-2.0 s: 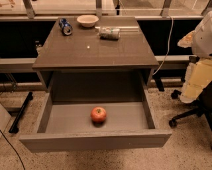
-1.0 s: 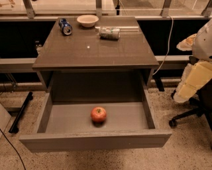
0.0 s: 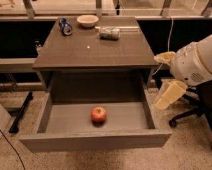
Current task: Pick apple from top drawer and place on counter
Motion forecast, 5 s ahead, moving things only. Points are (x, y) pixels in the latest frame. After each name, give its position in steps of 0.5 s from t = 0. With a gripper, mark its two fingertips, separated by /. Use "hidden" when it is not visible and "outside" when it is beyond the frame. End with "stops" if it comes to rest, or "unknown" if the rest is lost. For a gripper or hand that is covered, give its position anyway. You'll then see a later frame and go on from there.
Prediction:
robot gripper: (157, 107)/(155, 58) (151, 110)/(152, 61) (145, 113)/(149, 63) (135, 116)/(140, 70) (134, 116)/(140, 69) (126, 114)/(134, 70) (117, 115)/(128, 75) (112, 118)/(124, 80) (107, 119)/(121, 84) (104, 119)/(118, 86) (101, 119)/(115, 88)

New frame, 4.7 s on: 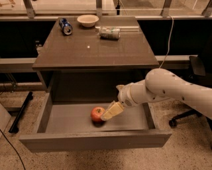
red apple: (98, 115) (98, 115) (98, 115) (98, 115) (98, 115) (99, 112) (100, 110) (101, 107) (108, 98) (115, 80) (120, 64)
robot gripper: (103, 119)/(117, 87) (99, 119)/(113, 89) (98, 122)/(113, 93) (96, 124)/(112, 97) (92, 125)/(108, 100) (92, 121)/(104, 100) (92, 116)/(101, 100) (94, 112)/(100, 98) (100, 104)/(105, 90) (107, 88)/(112, 72) (112, 71)/(117, 56)

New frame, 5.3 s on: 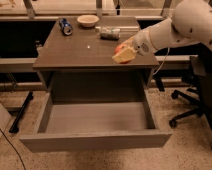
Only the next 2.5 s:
red apple: (124, 54) (124, 49) (123, 49) (122, 50) stops
robot gripper: (114, 59)/(120, 45) (114, 52)/(120, 42) (114, 50)/(120, 42) (113, 50)/(119, 43) stops

